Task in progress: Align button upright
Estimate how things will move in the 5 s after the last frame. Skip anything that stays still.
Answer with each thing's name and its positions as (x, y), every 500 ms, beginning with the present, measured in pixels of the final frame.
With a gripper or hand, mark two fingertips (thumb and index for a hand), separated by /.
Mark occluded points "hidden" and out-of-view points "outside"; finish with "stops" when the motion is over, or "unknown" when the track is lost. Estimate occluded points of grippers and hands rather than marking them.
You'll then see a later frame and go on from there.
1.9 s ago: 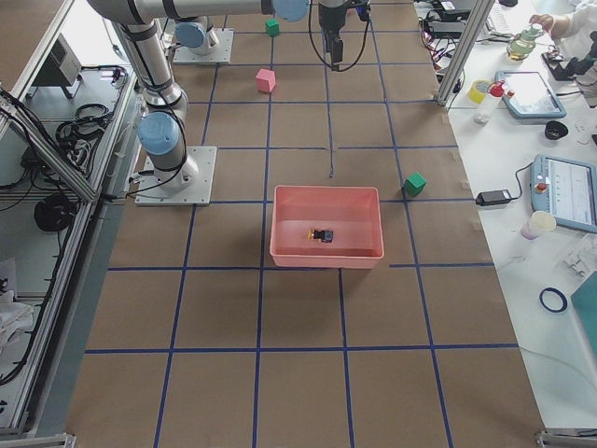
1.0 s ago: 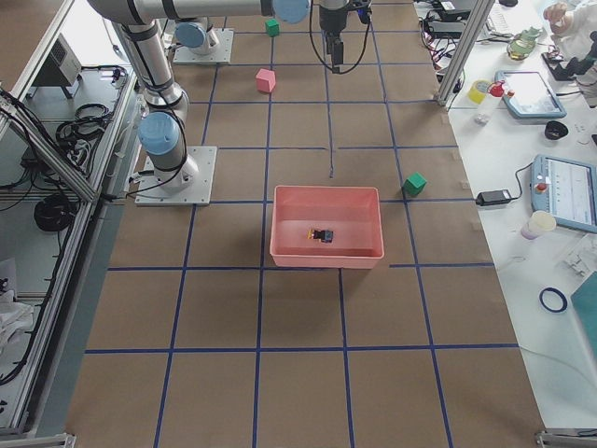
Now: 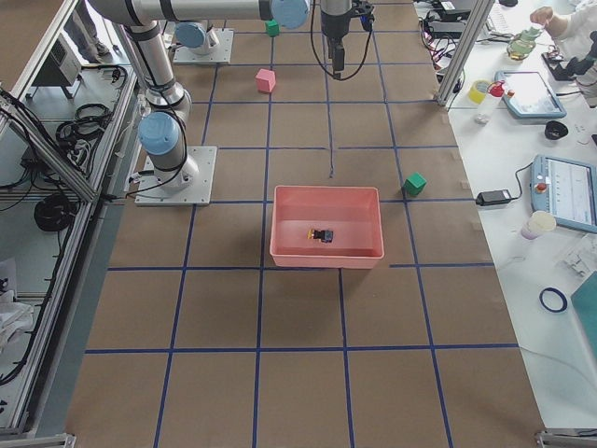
human hand on the right: (538, 21)/(531, 18) (534, 24)/(526, 24) (533, 24)/(524, 24) (533, 24)/(525, 24) (532, 23)/(524, 22) (531, 23)/(523, 18) (529, 22)/(522, 15) (530, 19)/(526, 11) (531, 15)/(530, 6) (533, 11)/(534, 2) (532, 13)/(535, 3)
robot's right gripper: (332, 59)/(337, 78) (332, 57)/(336, 76) (332, 56)/(336, 75) (332, 57)/(336, 76) (333, 58)/(337, 77) (338, 67)/(341, 87) (353, 116)/(351, 138) (357, 162)/(354, 186) (351, 184)/(349, 207) (349, 194)/(347, 217) (343, 208)/(342, 231)

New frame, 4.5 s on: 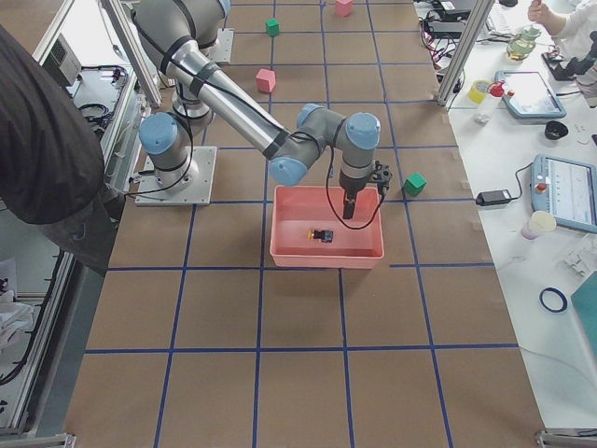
black push button with yellow cap: (321, 235) (321, 235) (321, 235) (321, 235) (321, 235) (321, 235) (321, 235) (321, 235) (322, 235) (326, 226) (334, 210)
human hand on the right: (533, 11)/(534, 2) (532, 13)/(535, 3) (532, 14)/(535, 4) (532, 16)/(535, 5) (532, 18)/(533, 8) (532, 19)/(530, 12) (532, 21)/(528, 15) stops
robot's right gripper: (349, 194)/(346, 217) (343, 208)/(342, 231) (337, 213)/(335, 236) (334, 213)/(332, 236) (330, 214)/(328, 237) (331, 219)/(329, 241) (331, 221)/(329, 244) (329, 222)/(328, 244) (326, 223)/(325, 245) (324, 228)/(324, 242) (328, 228)/(328, 238)

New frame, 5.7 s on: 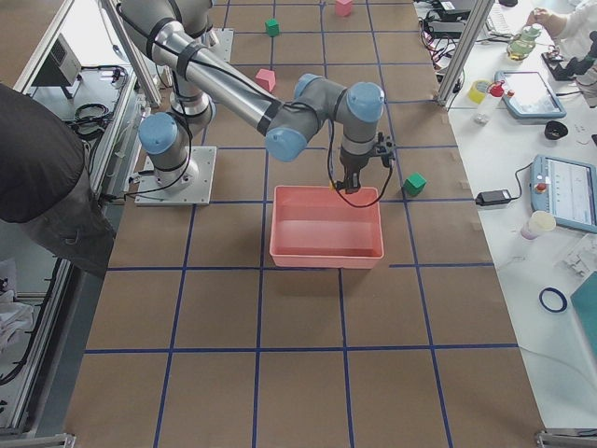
black push button with yellow cap: (345, 186) (343, 148) (342, 110) (339, 83) (334, 88) (328, 92) stops
human hand on the right: (534, 21)/(528, 21) (534, 21)/(527, 21) (534, 21)/(527, 22) (533, 22)/(525, 23) (531, 22)/(523, 23) (529, 23)/(520, 23) (527, 25)/(517, 25) stops
robot's left gripper: outside outside outside outside outside outside outside outside outside outside outside/(327, 8)
robot's right gripper: (349, 180)/(350, 191) (359, 119)/(361, 128) (347, 79)/(349, 86) (340, 79)/(340, 86) (333, 84)/(334, 90) (330, 90)/(330, 96) (329, 90)/(330, 97) (328, 79)/(332, 93) (329, 64)/(333, 80) (324, 54)/(328, 72) (323, 52)/(326, 71)

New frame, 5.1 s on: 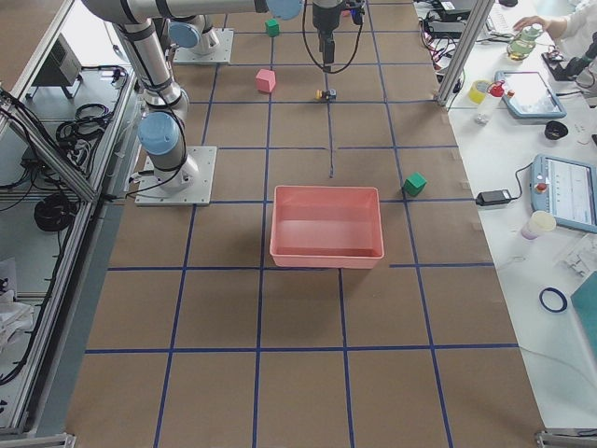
black push button with yellow cap: (326, 95) (326, 95) (326, 95) (326, 95) (326, 95) (327, 94) (331, 90) (335, 79) (338, 74) (335, 79) (333, 84)
robot's left gripper: outside/(326, 11) (316, 29)/(318, 42) (311, 59)/(313, 72) (315, 78)/(317, 91) (317, 88)/(319, 101) (318, 92)/(319, 100) (323, 89)/(324, 95) (331, 73)/(333, 79) (324, 73)/(330, 75) (326, 78)/(335, 79) (326, 84)/(336, 86)

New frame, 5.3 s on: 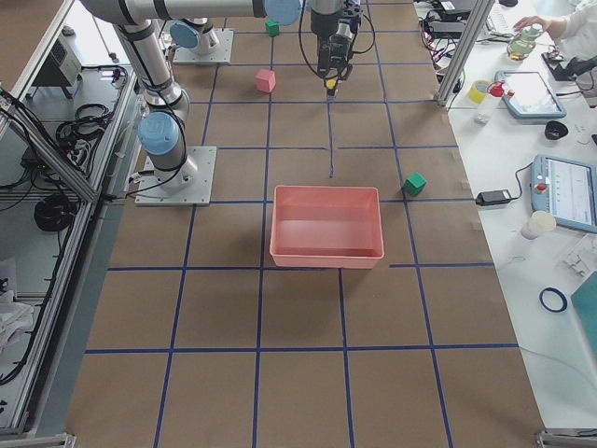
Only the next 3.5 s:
robot's left gripper: (324, 87)/(333, 88) (322, 89)/(331, 91) (318, 84)/(337, 88) (322, 58)/(343, 61) (314, 14)/(335, 15) outside outside outside

